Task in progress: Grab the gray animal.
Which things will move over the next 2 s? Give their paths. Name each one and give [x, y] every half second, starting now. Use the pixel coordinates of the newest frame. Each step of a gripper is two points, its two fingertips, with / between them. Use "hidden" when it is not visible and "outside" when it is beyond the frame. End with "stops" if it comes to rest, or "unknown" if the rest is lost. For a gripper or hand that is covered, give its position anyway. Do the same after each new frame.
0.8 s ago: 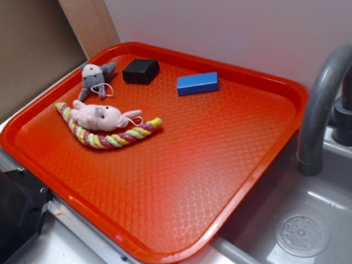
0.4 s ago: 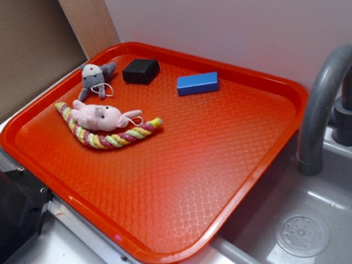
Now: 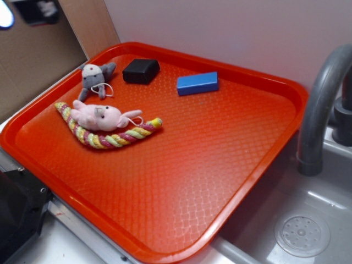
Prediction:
black block: [141, 71] [141, 71] [144, 70] [149, 68] [155, 65]
robot's right gripper: [11, 23]/[48, 21] [68, 38]/[105, 29] [76, 65]/[109, 59] [105, 86]/[134, 82] [103, 85]/[128, 85]

